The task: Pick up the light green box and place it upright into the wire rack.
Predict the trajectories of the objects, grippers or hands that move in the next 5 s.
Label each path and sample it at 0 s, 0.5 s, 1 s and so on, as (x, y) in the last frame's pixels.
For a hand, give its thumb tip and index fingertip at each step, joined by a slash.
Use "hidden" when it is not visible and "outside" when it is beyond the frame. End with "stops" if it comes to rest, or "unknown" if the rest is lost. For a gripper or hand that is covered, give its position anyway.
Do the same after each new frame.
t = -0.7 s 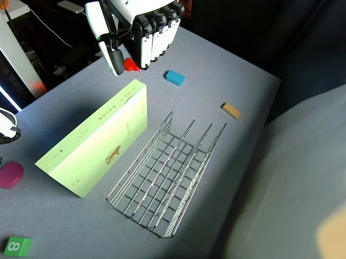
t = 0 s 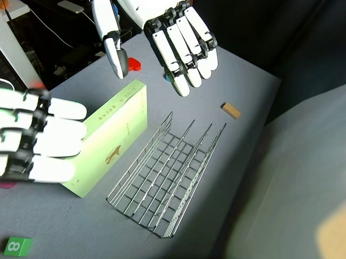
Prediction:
light green box: (99, 139) (99, 139) (99, 139) (99, 139) (99, 139) (99, 139) (100, 139) (101, 140) (101, 140) (87, 140) (88, 123)
left white robot hand: (24, 116)/(85, 111) (40, 110)/(103, 103) (55, 104)/(121, 94) (70, 100)/(137, 90) (81, 100)/(147, 101) (92, 100)/(157, 112) (96, 103)/(149, 113) (99, 105)/(141, 115) (103, 108)/(134, 117) (89, 108)/(126, 117) (86, 78)/(135, 82)
right white robot hand: (122, 77)/(185, 96) (138, 75)/(197, 91) (153, 73)/(209, 86) (167, 70)/(220, 81) (174, 66)/(227, 76) (182, 62)/(234, 71) (182, 61)/(234, 71) (182, 61)/(233, 71) (182, 61)/(233, 72) (183, 61)/(232, 72) (185, 59)/(234, 69)

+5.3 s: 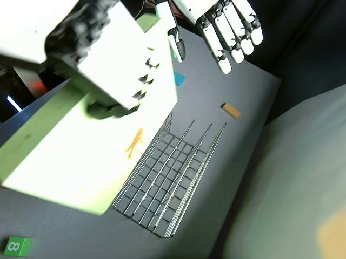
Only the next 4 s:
light green box: (98, 116) (128, 119) (139, 132) (144, 145) (146, 154) stops
left white robot hand: (97, 65)/(150, 66) (132, 78)/(176, 80) (147, 94)/(187, 97) (152, 112)/(187, 117) (152, 123)/(185, 130) (151, 126)/(183, 133) (138, 131)/(178, 139) (109, 146)/(163, 156) (79, 162)/(148, 174)
right white robot hand: (181, 62)/(227, 73) (174, 64)/(218, 79) (174, 65)/(220, 78) (174, 65)/(219, 78) (173, 65)/(218, 77) (166, 69)/(212, 82) (155, 75)/(202, 90) (146, 79)/(194, 95) (136, 82)/(185, 100)

